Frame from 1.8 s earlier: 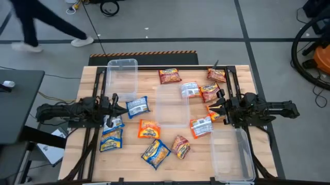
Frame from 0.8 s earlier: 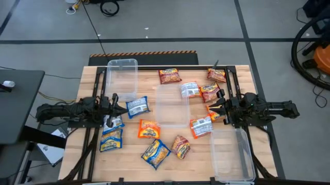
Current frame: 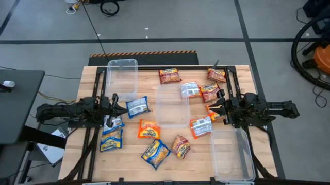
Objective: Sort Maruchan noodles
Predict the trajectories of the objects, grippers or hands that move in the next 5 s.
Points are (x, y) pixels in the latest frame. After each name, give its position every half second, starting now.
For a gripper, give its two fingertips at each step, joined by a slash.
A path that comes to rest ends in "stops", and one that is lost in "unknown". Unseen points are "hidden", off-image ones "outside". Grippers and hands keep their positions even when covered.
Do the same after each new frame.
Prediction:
robot's left gripper: (129, 111)/(129, 111) (129, 111)/(129, 111) (129, 111)/(129, 111) (129, 111)/(129, 111) (128, 110)/(128, 111) (125, 119)/(125, 120) (124, 134)/(124, 135) (123, 134)/(122, 137) (125, 123)/(121, 125) (122, 117)/(118, 118) (120, 118)/(117, 119)

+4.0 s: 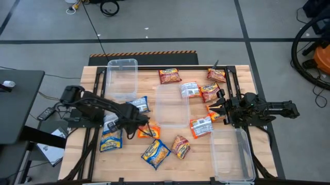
blue noodle packet, label side up: (113, 123) (113, 123) (113, 123) (112, 123) (121, 120) (123, 97) (122, 80) (123, 76) (123, 80) (124, 83) (124, 79)
robot's left gripper: (125, 123)/(121, 125) (122, 117)/(118, 118) (120, 118)/(117, 119) (120, 121)/(119, 121) (122, 115)/(122, 115) (117, 92)/(117, 92) (112, 70)/(112, 70) (120, 72)/(120, 72) (121, 70)/(121, 70) (123, 87)/(123, 87) (124, 92)/(124, 92)

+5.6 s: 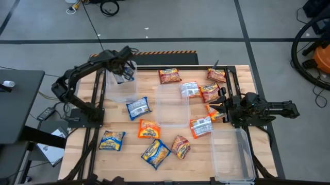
robot's left gripper: (120, 71)/(120, 71) (121, 67)/(121, 67) (122, 71)/(122, 72) (121, 70)/(123, 71) (128, 65)/(133, 68) (129, 101)/(132, 106) (120, 135)/(124, 137) (121, 128)/(126, 128) (124, 116)/(129, 115) (129, 113)/(133, 111) (133, 112)/(133, 112)

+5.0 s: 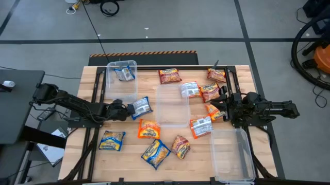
blue noodle packet, label side up: (140, 108) (144, 117) (129, 93) (119, 76) (119, 74) (122, 77) stops
robot's left gripper: (133, 112)/(133, 112) (138, 118)/(139, 118) (132, 99)/(132, 99) (119, 76)/(119, 76) (121, 75)/(121, 75) (122, 72)/(122, 72) (122, 71)/(122, 71) (120, 71)/(121, 72) (124, 97)/(125, 98) (121, 126)/(121, 127) (123, 134)/(127, 137)

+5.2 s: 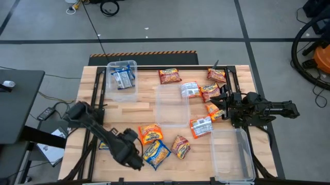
blue and yellow noodle packet: (112, 141) (112, 141) (112, 141) (111, 141) (111, 141) (111, 141) (111, 141) (111, 141) (110, 141) (109, 142) (117, 132)
robot's left gripper: (121, 138)/(125, 141) (113, 137)/(117, 140) (129, 145)/(134, 147) (129, 146)/(134, 147) (122, 136)/(127, 137) (119, 139)/(124, 141) (123, 137)/(128, 140) (119, 140)/(125, 142) (119, 143)/(123, 144) (119, 142)/(119, 142) (124, 130)/(124, 130)

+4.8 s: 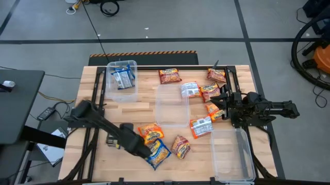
blue and yellow noodle packet: (116, 139) (119, 121) (123, 97) (124, 81) (122, 79) (122, 81) (123, 85) stops
robot's left gripper: (122, 138)/(122, 138) (123, 116)/(123, 116) (121, 89)/(121, 89) (118, 72)/(118, 72) (111, 73)/(111, 73) (115, 77)/(115, 77) (117, 83)/(117, 83) (119, 81)/(119, 81) (120, 81)/(121, 78) (127, 88)/(130, 85) (130, 127)/(135, 126)

